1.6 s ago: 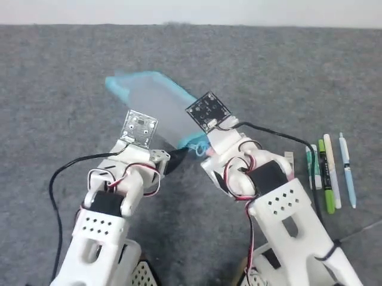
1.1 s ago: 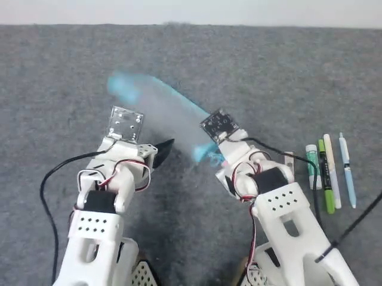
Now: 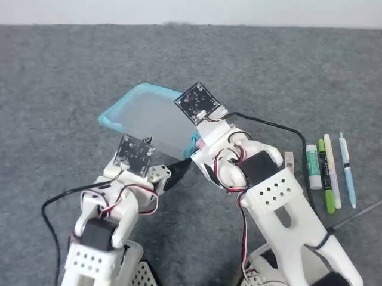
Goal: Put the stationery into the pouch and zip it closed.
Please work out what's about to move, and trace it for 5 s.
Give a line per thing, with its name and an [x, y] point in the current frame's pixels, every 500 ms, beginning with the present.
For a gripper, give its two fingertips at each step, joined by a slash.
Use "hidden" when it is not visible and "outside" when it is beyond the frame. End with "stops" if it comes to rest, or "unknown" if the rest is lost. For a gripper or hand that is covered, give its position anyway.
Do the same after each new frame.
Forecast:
blue mesh zipper pouch: [159, 123] [183, 109] [213, 109] [221, 110] [216, 109] [215, 111] [215, 114] [225, 124] [227, 128] [223, 128] [222, 128]
left gripper: [152, 137]/[192, 159] [140, 130]/[182, 145] [130, 125]/[171, 134] [130, 125]/[171, 136] [143, 133]/[185, 149] [147, 133]/[185, 150] [148, 131]/[181, 146] [148, 131]/[183, 141] [147, 129]/[174, 134] [146, 126]/[158, 127] [101, 124]/[107, 123]
right gripper: [201, 146]/[205, 142] [205, 155]/[210, 150] [217, 166]/[222, 161] [218, 145]/[223, 142] [209, 144]/[214, 140] [198, 153]/[203, 148] [187, 161]/[192, 157] [180, 178]/[185, 172] [184, 184]/[191, 174] [194, 183]/[206, 169] [183, 173]/[197, 159]

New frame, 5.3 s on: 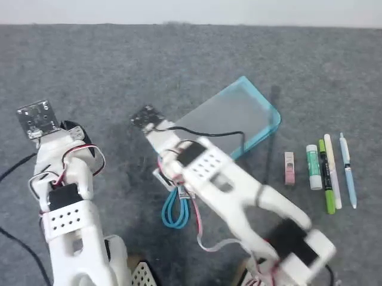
blue mesh zipper pouch: [222, 128] [222, 128] [222, 129] [211, 137] [234, 119] [243, 113] [244, 112] [244, 113] [244, 113] [245, 113] [245, 119]
left gripper: [57, 124]/[63, 122] [57, 124]/[63, 122] [57, 124]/[63, 122] [57, 124]/[63, 122] [59, 123]/[65, 121] [60, 123]/[66, 120] [60, 123]/[66, 120] [61, 122]/[67, 120] [63, 121]/[69, 119] [73, 120]/[83, 118] [108, 123]/[129, 126]
right gripper: [167, 164]/[181, 151] [164, 160]/[176, 148] [163, 161]/[168, 155] [158, 169]/[163, 164] [193, 147]/[198, 143] [198, 144]/[204, 138] [192, 143]/[201, 135] [189, 145]/[203, 133] [194, 150]/[204, 142] [200, 148]/[206, 143] [207, 150]/[212, 146]

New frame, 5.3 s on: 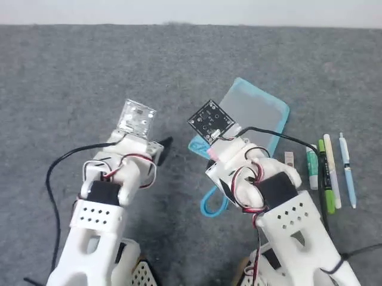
blue mesh zipper pouch: [244, 125] [245, 127] [247, 127] [243, 128] [239, 130] [232, 135] [221, 141] [178, 116] [178, 114] [191, 119] [193, 120]
left gripper: [143, 127]/[173, 137] [158, 131]/[186, 144] [166, 136]/[196, 150] [165, 139]/[197, 153] [166, 141]/[196, 153] [167, 142]/[189, 151] [168, 144]/[178, 147] [133, 131]/[140, 132] [134, 132]/[141, 133] [150, 139]/[157, 141] [153, 141]/[160, 142]
right gripper: [213, 156]/[217, 151] [217, 156]/[221, 152] [221, 154]/[226, 149] [215, 157]/[220, 153] [210, 168]/[215, 163] [210, 182]/[215, 177] [209, 198]/[214, 193] [233, 159]/[238, 154] [250, 148]/[255, 144] [275, 163]/[289, 155] [310, 163]/[326, 158]

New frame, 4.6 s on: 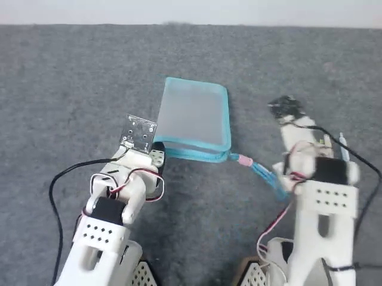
light blue pen: [348, 171] hidden hidden hidden [331, 165] [266, 167] [225, 164] [218, 156] [214, 148] [211, 141] [211, 141]
right gripper: [281, 166]/[296, 157] [317, 163]/[334, 158] [334, 163]/[349, 161] [339, 166]/[349, 164] [330, 169]/[336, 167] [266, 171]/[271, 167] [224, 168]/[229, 163] [217, 159]/[222, 155] [213, 151]/[219, 145] [210, 144]/[219, 136] [231, 149]/[242, 140]

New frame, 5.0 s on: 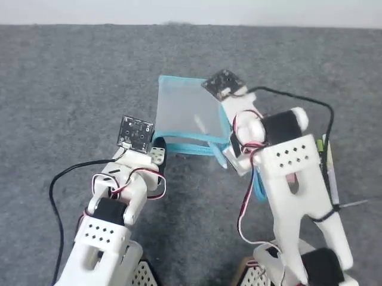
blue mesh zipper pouch: [191, 116] [191, 116] [191, 116] [191, 116] [184, 112] [189, 116] stops
light blue pen: [211, 141] hidden hidden hidden [208, 118] [213, 117] stops
cream and lilac pen: [331, 172] [331, 172] [331, 172] [331, 172] [331, 172] hidden hidden [331, 171] [333, 168] [310, 155] [244, 151]
right gripper: [231, 149]/[242, 140] [214, 149]/[221, 142] [214, 138]/[221, 132] [199, 151]/[205, 145] [223, 133]/[229, 129] [279, 150]/[288, 146] [320, 171]/[333, 168] [330, 172]/[342, 170] [331, 170]/[337, 168] [310, 161]/[316, 157] [248, 161]/[253, 157]

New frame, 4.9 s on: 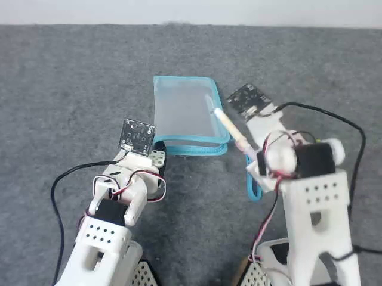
light blue pen: [213, 117] hidden hidden hidden hidden [208, 111] stops
cream and lilac pen: [247, 148] [234, 160] [220, 161] [209, 128] hidden [198, 108] stops
green and black marker: [324, 176] [324, 176] [324, 176] [324, 176] [324, 176] [324, 176] [324, 176] [324, 176] [324, 176] [324, 176] [330, 160]
left gripper: [155, 139]/[161, 141] [155, 138]/[161, 139] [155, 136]/[161, 137] [155, 135]/[161, 137] [153, 136]/[160, 137] [147, 135]/[153, 136] stops
right gripper: [251, 160]/[257, 155] [235, 166]/[240, 162] [220, 163]/[225, 159] [204, 128]/[211, 123] [196, 116]/[208, 108] [241, 118]/[254, 112] [301, 161]/[314, 157] [324, 181]/[337, 178] [321, 186]/[334, 183] [322, 186]/[329, 185] [330, 171]/[336, 168]

